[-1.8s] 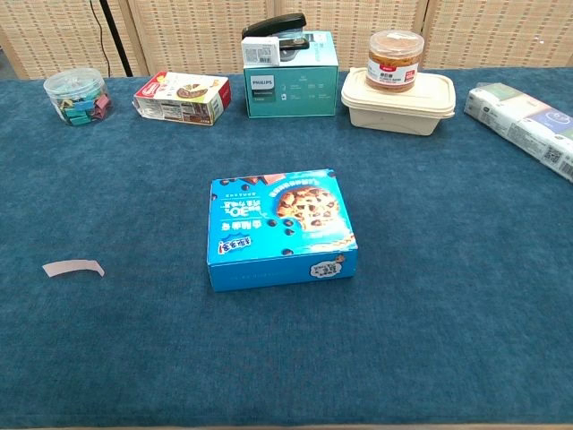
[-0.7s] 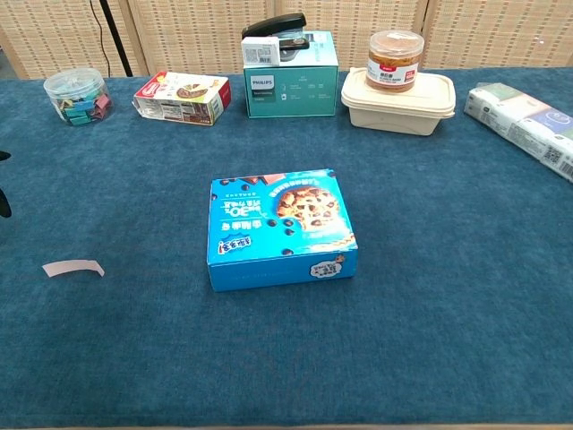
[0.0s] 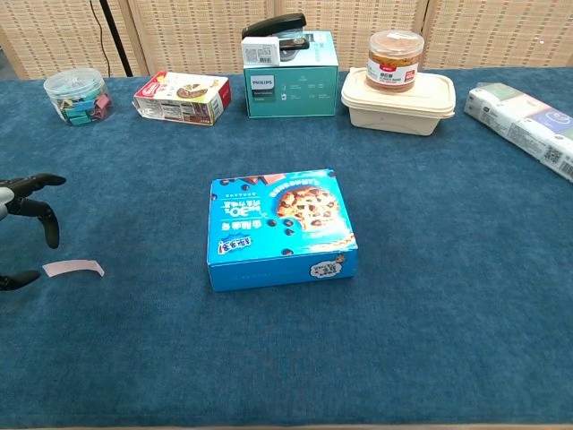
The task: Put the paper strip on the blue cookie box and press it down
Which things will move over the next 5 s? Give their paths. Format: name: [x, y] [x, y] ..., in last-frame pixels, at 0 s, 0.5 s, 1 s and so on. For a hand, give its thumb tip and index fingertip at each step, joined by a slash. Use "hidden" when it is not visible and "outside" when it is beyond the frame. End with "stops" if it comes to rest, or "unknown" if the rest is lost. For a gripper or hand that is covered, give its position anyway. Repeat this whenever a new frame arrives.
pale pink paper strip: [74, 266] [74, 266] [74, 267] [75, 269] [81, 250] [128, 213] [194, 200] [231, 204] [252, 205] [275, 203] [280, 202]
left robot hand: [38, 274]/[54, 245] [48, 273]/[58, 254] [54, 271]/[60, 260] [57, 267]/[60, 261] [65, 240]/[68, 236] [116, 197]/[119, 194] [184, 183]/[188, 181] [222, 187]/[227, 185] [245, 188]/[251, 186] [271, 175]/[295, 140] [234, 124]/[276, 59]

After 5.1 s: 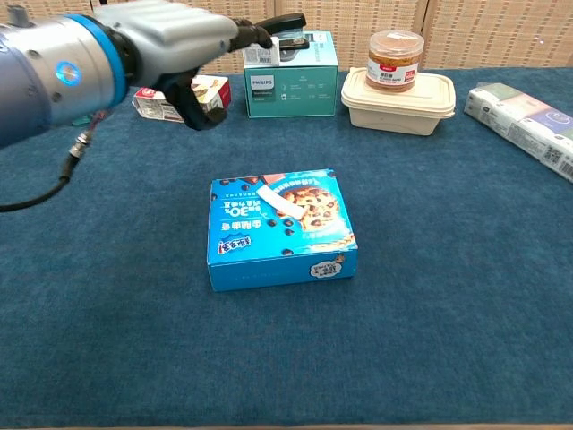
left robot hand: [223, 113]/[268, 44] [33, 83]/[22, 4] outside outside outside outside outside outside outside outside outside
right robot hand: outside outside [571, 179]/[543, 162] [437, 166]/[376, 170] [376, 169]/[324, 183] [342, 180]/[296, 199] [339, 190]/[296, 211] [347, 198]/[305, 218] [348, 194]/[308, 215] [350, 200]/[310, 222] [352, 198]/[314, 219]

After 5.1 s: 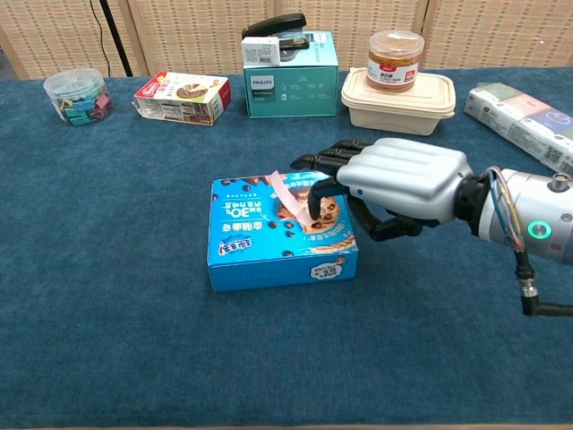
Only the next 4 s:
right robot hand: [352, 197]/[314, 218] [333, 201]/[300, 224] [338, 183]/[309, 209] [329, 183]/[294, 202] [328, 197]/[294, 216] [335, 193]/[300, 211] [323, 201]/[287, 221] [390, 151]/[333, 94] outside

